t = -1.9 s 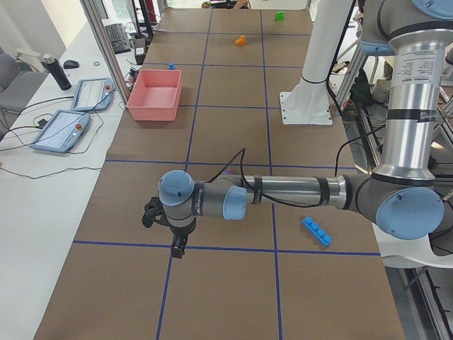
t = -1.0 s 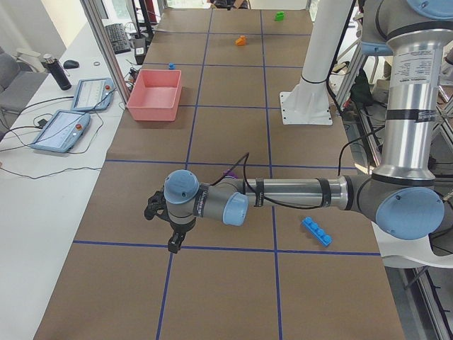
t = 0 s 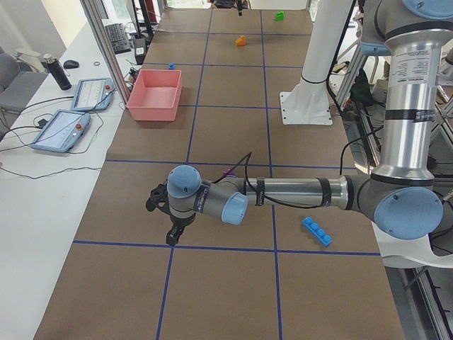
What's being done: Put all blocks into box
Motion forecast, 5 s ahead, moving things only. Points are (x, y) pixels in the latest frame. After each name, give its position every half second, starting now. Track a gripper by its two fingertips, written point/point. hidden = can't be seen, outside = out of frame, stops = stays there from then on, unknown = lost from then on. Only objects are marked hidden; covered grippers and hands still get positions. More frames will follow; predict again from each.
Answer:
green block: (280, 16) (280, 16) (280, 16) (280, 16) (279, 16) (277, 16) (267, 15) (236, 13) (207, 25) (183, 38) (170, 60)
robot's left gripper: (175, 241)/(188, 219) (174, 239)/(188, 218) (173, 236)/(186, 215) (172, 234)/(185, 212) (172, 233)/(185, 212) (171, 233)/(184, 211) (174, 219)/(185, 199) (189, 200)/(199, 182) (229, 208)/(238, 191) (260, 221)/(271, 205) (272, 226)/(285, 210)
robot's right gripper: (242, 17)/(241, 11) (260, 15)/(256, 9) (276, 16)/(271, 11) (283, 18)/(279, 14) (283, 19)/(280, 15) (284, 19)/(282, 17) (269, 17)/(268, 15) (236, 13)/(235, 12) (203, 25)/(204, 23) (178, 43)/(180, 41) (163, 61)/(166, 59)

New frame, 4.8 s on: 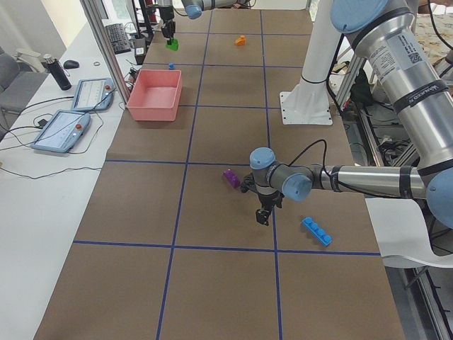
green block: (172, 45) (167, 79) (164, 94) (163, 98) stops
long blue block: (316, 232) (316, 232) (316, 232) (316, 232) (316, 230) (312, 225) (280, 193) (248, 161) (213, 124) (183, 95) (164, 83)
robot's left gripper: (268, 225)/(280, 209) (277, 227)/(290, 212) (294, 227)/(307, 212) (303, 230)/(315, 218) (307, 231)/(315, 224) (303, 218)/(307, 213) (280, 195)/(283, 190) (240, 159)/(243, 153) (211, 127)/(214, 122) (176, 87)/(178, 82) (157, 76)/(158, 72)
robot's right gripper: (169, 49)/(172, 48) (160, 72)/(164, 71) (159, 78)/(166, 74) (155, 74)/(165, 69) (161, 53)/(170, 50) (189, 37)/(194, 34) (219, 37)/(221, 33) (235, 40)/(236, 35) (239, 43)/(239, 37) (240, 45)/(240, 40) (239, 45)/(239, 44)

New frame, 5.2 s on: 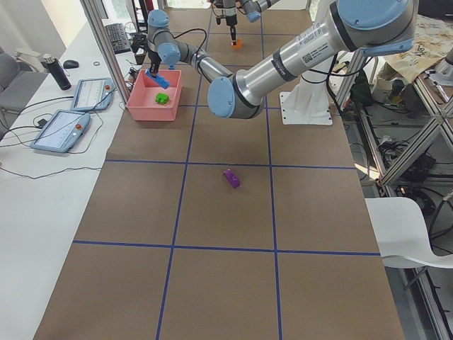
long blue block: (157, 79) (155, 97) (153, 101) stops
orange block: (236, 44) (208, 42) hidden hidden (171, 88) stops
purple block: (231, 178) (231, 178) (231, 178) (231, 178) (231, 178) (231, 178) (230, 174) (225, 159) (201, 127) (183, 115) (166, 106)
robot's left gripper: (154, 78)/(156, 74) (149, 85)/(151, 79) (162, 100)/(167, 87) (190, 132)/(199, 119) (212, 170)/(226, 161) (223, 181)/(238, 173) (232, 183)/(241, 177) (225, 165)/(230, 160) (194, 125)/(199, 121) (170, 97)/(174, 93) (149, 85)/(152, 81)
robot's right gripper: (234, 46)/(234, 45) (198, 44)/(199, 43) (164, 62)/(167, 60) (158, 77)/(161, 75) (154, 75)/(162, 70) (152, 71)/(161, 66) (151, 63)/(159, 58) (157, 61)/(164, 55) (170, 71)/(175, 63) (173, 73)/(177, 68) (170, 70)/(172, 67)

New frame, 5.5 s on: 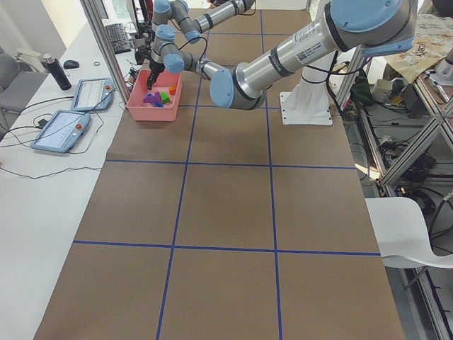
purple block: (151, 99) hidden hidden hidden (140, 103) stops
robot's left gripper: (150, 89)/(154, 84) (150, 90)/(157, 79) (145, 116)/(157, 103) (147, 163)/(162, 149) (151, 199)/(164, 181) (165, 229)/(175, 206) (186, 241)/(193, 217) (195, 237)/(205, 214) (200, 251)/(209, 228) (191, 244)/(198, 220) (194, 251)/(200, 227)
robot's right gripper: (157, 64)/(159, 61) (159, 76)/(162, 73) (162, 78)/(169, 72) (175, 58)/(181, 53) (202, 30)/(204, 24) (217, 16)/(217, 10) (220, 13)/(220, 7) stops

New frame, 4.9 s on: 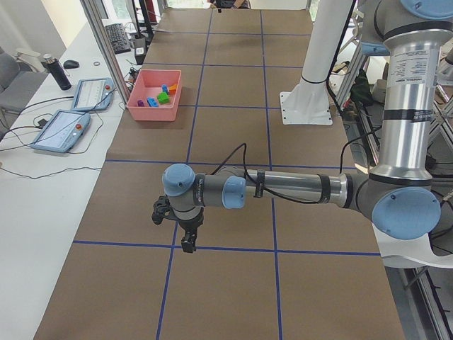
robot's left gripper: (193, 249)/(200, 225) (196, 255)/(202, 230) (190, 251)/(197, 227) (187, 249)/(195, 225) (187, 248)/(194, 224) (185, 247)/(194, 224) (186, 243)/(194, 219) (188, 239)/(195, 216) stops

